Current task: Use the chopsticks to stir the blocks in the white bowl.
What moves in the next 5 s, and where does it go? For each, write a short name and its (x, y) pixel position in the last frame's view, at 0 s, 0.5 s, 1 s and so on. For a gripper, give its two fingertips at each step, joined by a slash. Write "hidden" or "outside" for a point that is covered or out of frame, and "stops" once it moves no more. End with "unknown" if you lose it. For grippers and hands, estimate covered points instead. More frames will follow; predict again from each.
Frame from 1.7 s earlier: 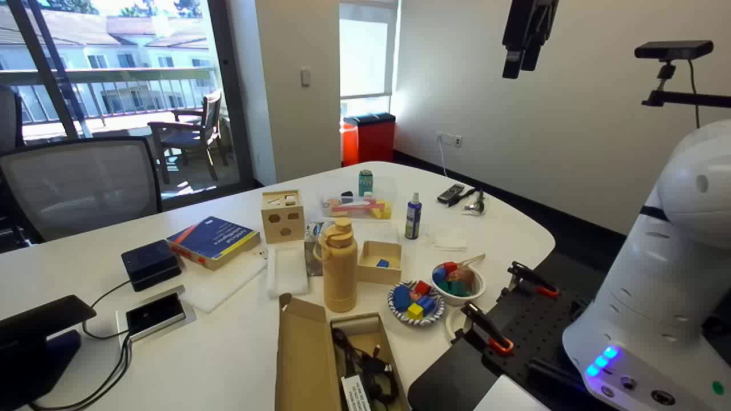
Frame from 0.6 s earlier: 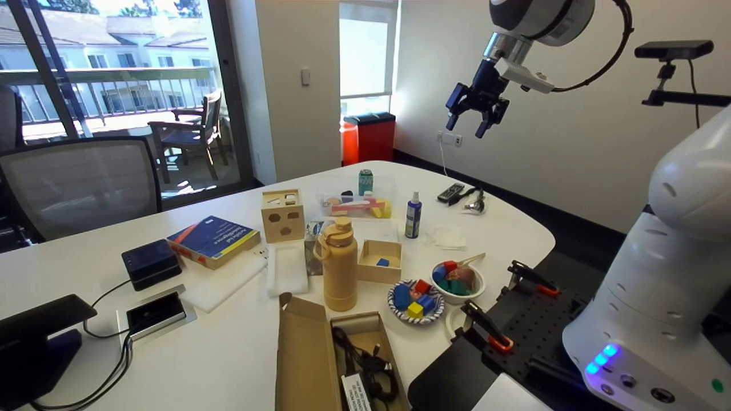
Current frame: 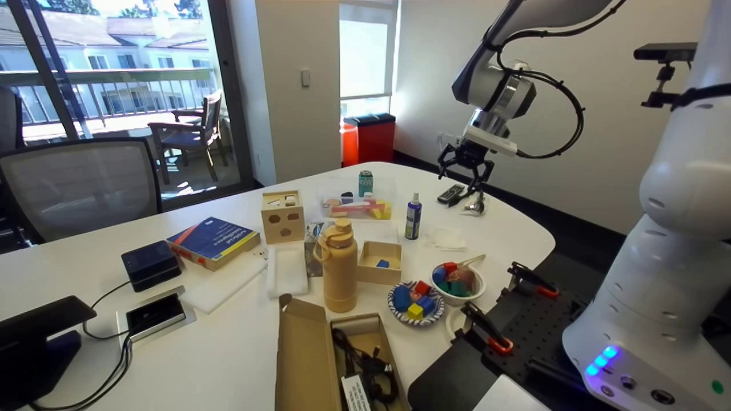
wooden chopsticks: (469, 261) (469, 261) (469, 261) (469, 261) (469, 261) (469, 261) (469, 261) (469, 262) (469, 263) (462, 246) (449, 241)
gripper: (468, 189)/(441, 178) (487, 219)/(460, 209) (493, 245)/(466, 234) (488, 256)/(463, 245) (497, 259)/(472, 249) (501, 259)/(476, 249) (497, 264)/(473, 254) (489, 265)/(475, 260) (482, 263)/(479, 262) (474, 245)/(471, 244) (457, 229)/(454, 229)

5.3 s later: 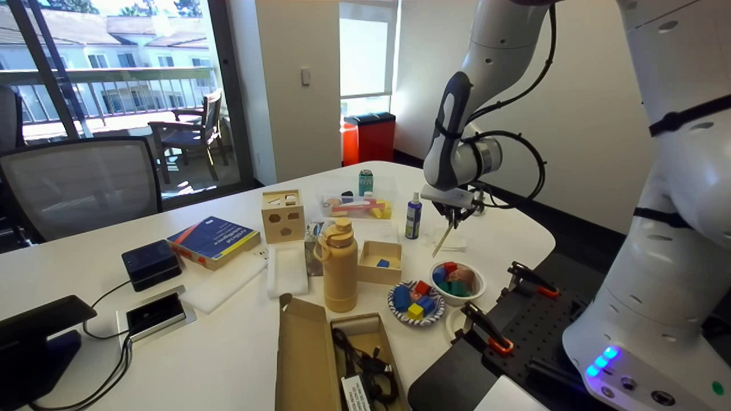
wooden chopsticks: (442, 240) (460, 232) (468, 249) (474, 257) (468, 261) (462, 264) (463, 262) (466, 263) (459, 265) (450, 266) (462, 261)
gripper: (455, 227)/(452, 226) (477, 216)/(474, 215) (486, 232)/(483, 230) (495, 237)/(491, 236) (482, 241)/(478, 240) (472, 250)/(468, 249) (477, 238)/(473, 237) (484, 241)/(480, 240) (468, 243)/(465, 242) (461, 236)/(458, 235) (475, 232)/(472, 231)

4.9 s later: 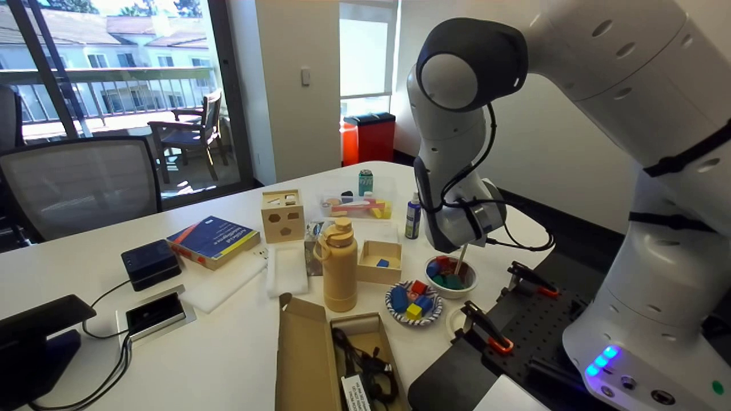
wooden chopsticks: (460, 260) (462, 265) (448, 266) (445, 255) (457, 259) (456, 259) (455, 258) (456, 255) (453, 255) (451, 258) (452, 263)
gripper: (473, 232)/(470, 231) (473, 240)/(469, 240) (455, 242)/(452, 242) (453, 231)/(449, 231) (464, 232)/(461, 231) (460, 244)/(457, 244) (457, 245)/(453, 245) (467, 233)/(464, 232) (466, 237)/(463, 236) (460, 247)/(456, 246) (465, 258)/(462, 256)

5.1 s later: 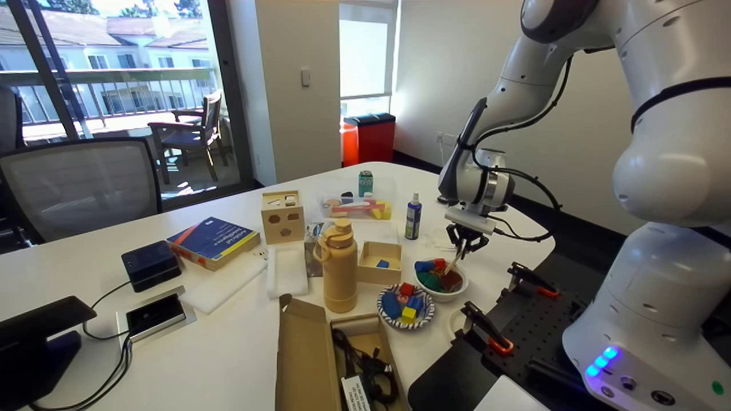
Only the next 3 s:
gripper: (463, 258)/(460, 256) (457, 258)/(454, 257) (456, 262)/(453, 260) (456, 265)/(449, 262) (462, 266)/(440, 256) (463, 264)/(439, 253) (472, 245)/(446, 234)

